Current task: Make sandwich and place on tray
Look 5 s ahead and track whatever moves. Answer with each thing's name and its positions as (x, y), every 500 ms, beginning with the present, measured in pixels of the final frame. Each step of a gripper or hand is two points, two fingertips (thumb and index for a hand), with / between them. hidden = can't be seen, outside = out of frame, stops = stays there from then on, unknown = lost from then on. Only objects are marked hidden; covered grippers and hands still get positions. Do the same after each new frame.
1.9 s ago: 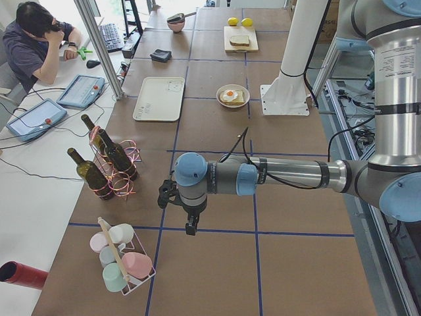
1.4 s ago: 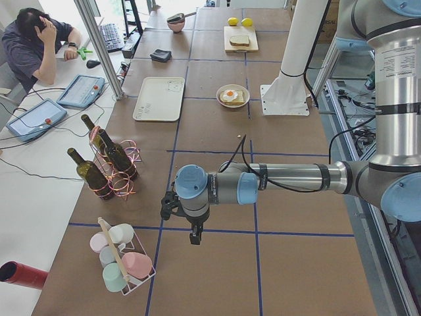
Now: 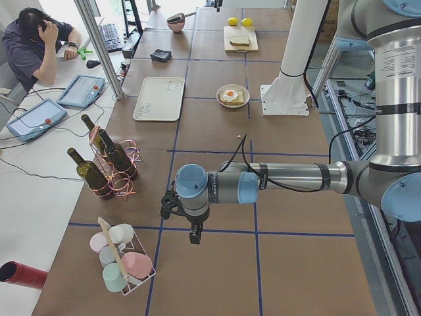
loose bread slice: (239, 41) (239, 41) (239, 41) (239, 41) (239, 41) (240, 41) (241, 41) (242, 40) (232, 40) (229, 50) (231, 69)
hand on the left: (39, 26)/(43, 20) (39, 26)/(43, 20) (37, 27)/(41, 22) (33, 27)/(37, 23) (29, 26)/(31, 22) (26, 26)/(28, 21) stops
hand on the right: (64, 56)/(66, 60) (64, 56)/(66, 60) (78, 48)/(83, 48) (86, 45)/(91, 44) (87, 47)/(93, 47) (88, 48)/(93, 48) stops
robot's right gripper: (220, 16)/(218, 12) (227, 24)/(226, 20) (232, 33)/(231, 29) (235, 40)/(234, 37) (237, 42)/(235, 39) (238, 40)/(237, 40) (238, 39)/(238, 39) (238, 37)/(238, 37) (232, 32)/(232, 32) (217, 41)/(217, 41) (221, 65)/(221, 65)

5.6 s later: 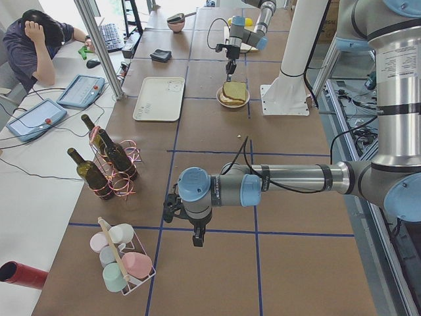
hand on the left: (26, 26)/(28, 21) (26, 26)/(28, 21) (26, 26)/(28, 21) (25, 26)/(27, 21) (25, 26)/(27, 21) (24, 26)/(26, 21) (17, 26)/(19, 21) (17, 27)/(18, 22) (18, 27)/(20, 22) stops
robot's left gripper: (201, 241)/(205, 216) (201, 241)/(205, 216) (201, 240)/(205, 216) (201, 241)/(205, 216) (200, 240)/(204, 215) (195, 232)/(200, 208) (183, 221)/(192, 199) (164, 204)/(178, 184) (148, 172)/(165, 157) (176, 142)/(188, 127) (202, 129)/(209, 114)
robot's right gripper: (232, 85)/(232, 85) (230, 88)/(230, 88) (229, 88)/(229, 88) (228, 89)/(227, 89) (222, 82)/(221, 79) (210, 65)/(209, 59) (204, 46)/(201, 39) (211, 22)/(208, 16) (224, 10)/(223, 3) stops

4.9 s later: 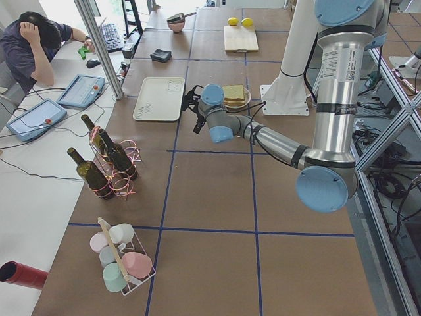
loose bread slice: (232, 93) (232, 93) (232, 93) (232, 93) (232, 93) (232, 91) (220, 87) (207, 84) (187, 86) (166, 89) (155, 90)
round white plate: (234, 97) (234, 97) (234, 97) (234, 97) (234, 97) (234, 95) (222, 91) (209, 88) (189, 91) (169, 94) (158, 95)
bread slice topped with fried egg: (234, 98) (234, 98) (234, 98) (234, 98) (234, 98) (233, 96) (221, 92) (208, 89) (188, 92) (169, 95) (158, 97)
robot's left gripper: (198, 130)/(206, 115) (213, 127)/(217, 112) (225, 115)/(226, 103) (231, 112)/(231, 105) (235, 111)/(235, 106) (236, 108)/(236, 107) (232, 104)/(231, 103) (214, 102)/(213, 101) (184, 100)/(183, 100) (166, 102)/(166, 102) (164, 105)/(163, 101)

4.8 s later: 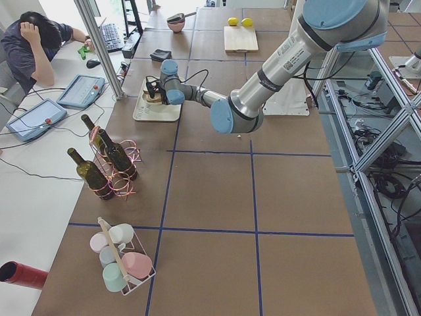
robot's left gripper: (165, 104)/(164, 103) (164, 105)/(163, 95) (174, 116)/(175, 102) (167, 159)/(174, 144) (174, 218)/(184, 197) (196, 243)/(202, 218) (197, 243)/(203, 218) (197, 243)/(203, 218) (199, 243)/(204, 218) (203, 247)/(208, 222) (206, 249)/(210, 224)

